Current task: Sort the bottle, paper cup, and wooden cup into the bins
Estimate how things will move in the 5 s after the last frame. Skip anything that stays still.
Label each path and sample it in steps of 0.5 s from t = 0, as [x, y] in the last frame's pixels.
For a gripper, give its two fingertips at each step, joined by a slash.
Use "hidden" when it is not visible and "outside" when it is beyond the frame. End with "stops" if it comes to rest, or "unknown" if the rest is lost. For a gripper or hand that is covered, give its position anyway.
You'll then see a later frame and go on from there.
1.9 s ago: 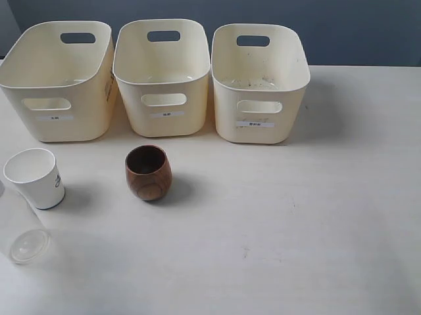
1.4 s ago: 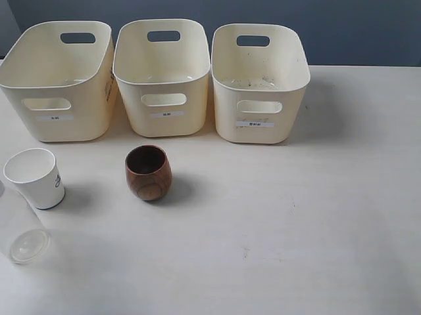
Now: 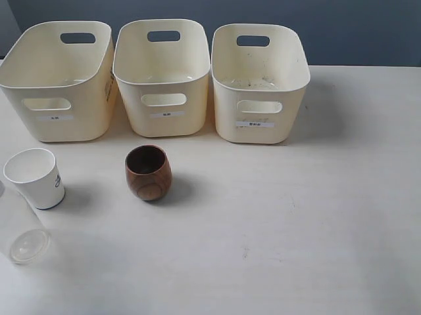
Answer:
brown wooden cup: [149, 173] [149, 173] [149, 173] [149, 173] [149, 173] [149, 173] [136, 154] hidden hidden hidden [75, 57]
robot's right gripper: outside outside [211, 97]/[211, 97] [69, 246]/[76, 230] outside/[52, 284] outside/[60, 302] [45, 311]/[46, 305] outside outside outside outside

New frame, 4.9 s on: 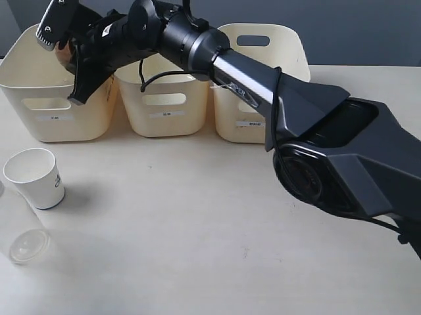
brown wooden cup: [76, 53] [69, 77] [59, 90] [57, 81] [57, 81] hidden hidden hidden hidden [63, 74] hidden
white paper cup: [36, 179] [36, 179] [36, 179] [36, 179] [36, 179] [37, 179] [39, 179] [39, 178] [39, 176] [44, 169] [70, 128]

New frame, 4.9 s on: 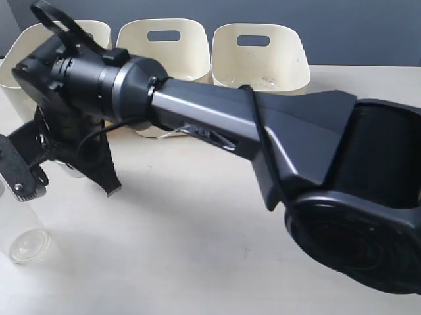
white paper cup: [69, 148] [74, 46] [149, 26] [171, 62] [166, 67] [162, 71] [162, 71] hidden hidden [162, 71] [162, 71]
robot's right gripper: outside outside [72, 146]/[72, 145] [79, 160]/[79, 160] [70, 164]/[75, 140] outside outside outside outside outside outside

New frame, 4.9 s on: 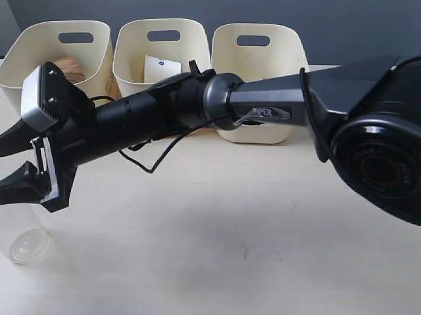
clear plastic bottle with white cap: [17, 223] [17, 223] [17, 222] [46, 180] [180, 31] [260, 22] [250, 45] [246, 62] [247, 68] [241, 74] [240, 75]
robot's right gripper: outside outside outside outside [51, 69]/[70, 39] [149, 62]/[165, 44] [145, 91]/[159, 76] [149, 116]/[161, 102] [152, 121]/[164, 107] [146, 122]/[161, 107] [142, 110]/[158, 95]

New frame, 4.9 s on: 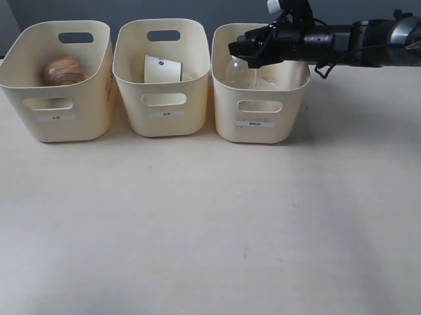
robot's right gripper: [144, 119]/[159, 103] [164, 51]/[164, 51] [302, 2]/[302, 2] outside outside outside outside outside outside outside outside

